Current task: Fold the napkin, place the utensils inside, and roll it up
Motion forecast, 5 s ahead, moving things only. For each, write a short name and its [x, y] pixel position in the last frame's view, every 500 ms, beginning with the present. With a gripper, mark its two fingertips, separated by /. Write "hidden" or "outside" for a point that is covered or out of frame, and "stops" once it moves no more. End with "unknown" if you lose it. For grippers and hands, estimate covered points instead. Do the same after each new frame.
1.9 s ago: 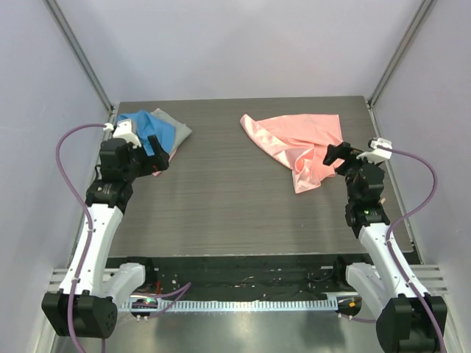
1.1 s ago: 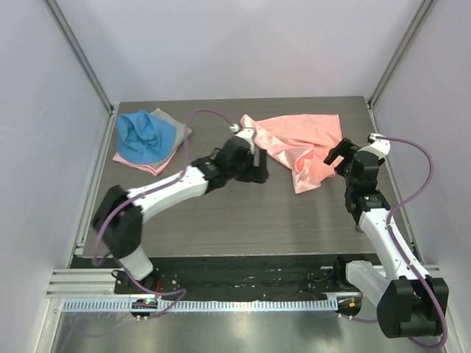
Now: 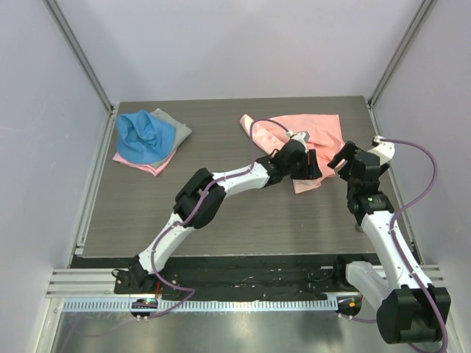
pink satin napkin: [300, 145] [295, 143] [273, 147] [257, 150] [250, 150] [257, 153] [247, 165] [246, 166] [246, 166] [246, 162] [246, 142]
robot's left gripper: [310, 174]/[322, 174] [295, 174]/[295, 174] [204, 162]/[204, 162] [194, 175]/[194, 175] [190, 171]/[190, 171] [172, 166]/[172, 166] [175, 171]/[175, 170] [175, 172]/[176, 172] [176, 173]/[176, 173] [178, 173]/[178, 173] [170, 119]/[170, 119]
robot's right gripper: [337, 156]/[359, 169] [334, 155]/[356, 168] [318, 165]/[339, 175] [301, 168]/[317, 177] [298, 163]/[298, 163] [313, 108]/[324, 113] [283, 185]/[296, 188] [280, 195]/[292, 196] [278, 201]/[289, 202] [283, 201]/[283, 201] [298, 131]/[298, 131]

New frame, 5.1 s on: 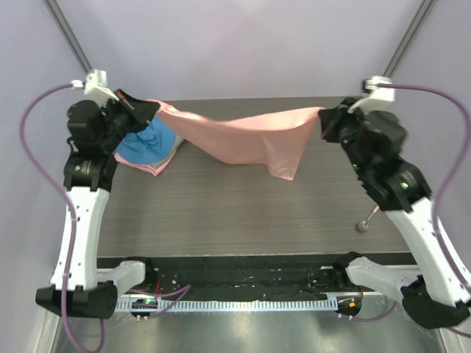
pink satin napkin: [246, 138] [246, 120] [251, 116] [256, 113] [259, 125] [261, 157] [262, 168] stops
robot's left gripper: [158, 103]/[158, 103] [138, 83]/[138, 83] [180, 91]/[180, 91] [180, 71]/[181, 71] [198, 179]/[199, 179] [183, 189]/[203, 181] [175, 166]/[198, 163] stops
robot's right gripper: [322, 111]/[322, 111] [360, 78]/[360, 78] [316, 88]/[316, 88] [337, 61]/[337, 61] [333, 174]/[334, 175] [319, 186]/[339, 194] [329, 203]/[341, 211] [332, 215]/[341, 220] [332, 212]/[338, 216] [333, 211]/[334, 212] [350, 204]/[350, 204]

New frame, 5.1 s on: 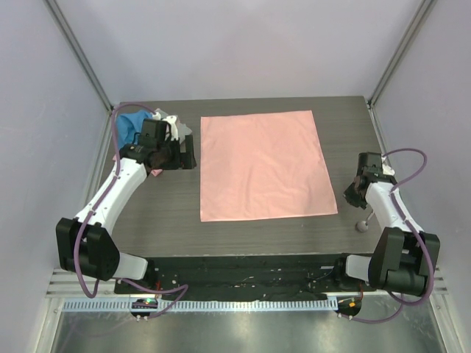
pink satin napkin: [263, 168] [263, 168] [263, 168] [263, 167] [261, 166] [258, 164] [253, 161] stops
robot's left gripper: [172, 165]/[196, 164] [172, 165]/[196, 164] [172, 165]/[196, 164] [172, 165]/[196, 164] [174, 166]/[197, 165] [179, 169]/[201, 167] [188, 169]/[208, 164] [231, 165]/[246, 163] [243, 162]/[253, 162] [247, 162]/[252, 163] [247, 161]/[247, 161]
robot's right gripper: [350, 202]/[350, 202] [335, 207]/[342, 212] [334, 208]/[340, 213] [334, 209]/[335, 209] [327, 194]/[327, 194] [292, 176]/[292, 176] [256, 162]/[256, 162] [267, 144]/[277, 149] [293, 141]/[304, 146] [293, 152]/[304, 158] [296, 152]/[307, 157]

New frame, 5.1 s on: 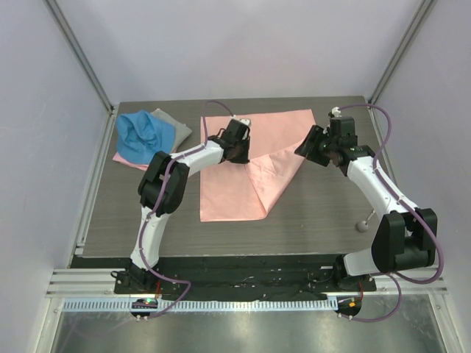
pink satin napkin: [251, 160] [242, 153] [239, 150] [237, 149] stops
robot's left gripper: [247, 161]/[247, 161] [225, 132]/[225, 132] [217, 126]/[218, 126] [210, 120]/[210, 120] [207, 113]/[207, 113] [206, 117]/[206, 117] [203, 116]/[205, 116] [195, 110]/[213, 112] [172, 87]/[198, 88] [163, 140]/[189, 140] [168, 143]/[193, 143]
robot's right gripper: [296, 152]/[307, 157] [299, 153]/[311, 158] [301, 156]/[313, 162] [302, 157]/[314, 163] [301, 158]/[313, 164] [301, 160]/[313, 166] [300, 160]/[313, 166] [308, 164]/[321, 170] [350, 177]/[363, 187] [368, 187]/[379, 196] [373, 201]/[381, 207]

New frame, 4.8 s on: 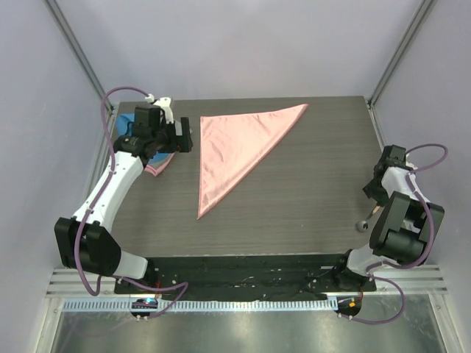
wooden-handled spoon: [369, 217] [369, 217] [365, 213] [305, 167] [250, 154] [252, 154] [251, 155] [247, 157] stops
robot's left gripper: [167, 144]/[192, 143] [168, 143]/[193, 143] [169, 142]/[193, 142] [170, 149]/[194, 149] [169, 148]/[193, 148] [170, 149]/[194, 148] [174, 150]/[197, 149] stops
robot's right gripper: [371, 198]/[379, 204] [374, 206]/[380, 211] [375, 208]/[375, 208] [319, 170]/[319, 170] [251, 143]/[252, 144] [256, 147]/[256, 147] [256, 151]/[257, 151] [254, 150]/[254, 150] [248, 142]/[256, 148] [292, 116]/[300, 124] [292, 126]/[299, 133]

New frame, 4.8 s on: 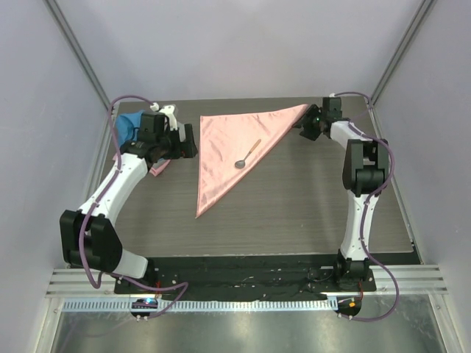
pink satin napkin: [235, 146] [235, 146] [235, 146] [235, 146] [234, 149] [244, 153] [256, 157] stops
wooden-handled spoon: [247, 156] [247, 156] [247, 156] [247, 156] [245, 159] [252, 165] [261, 170] stops
robot's right gripper: [293, 126]/[300, 133] [293, 121]/[298, 128] [294, 117]/[297, 122] [294, 120]/[294, 120] [298, 124]/[298, 124] [323, 153]/[323, 153] [334, 155]/[342, 165] [347, 162]/[353, 171] [349, 158]/[354, 166] [350, 158]/[352, 162] [350, 159]/[350, 159]

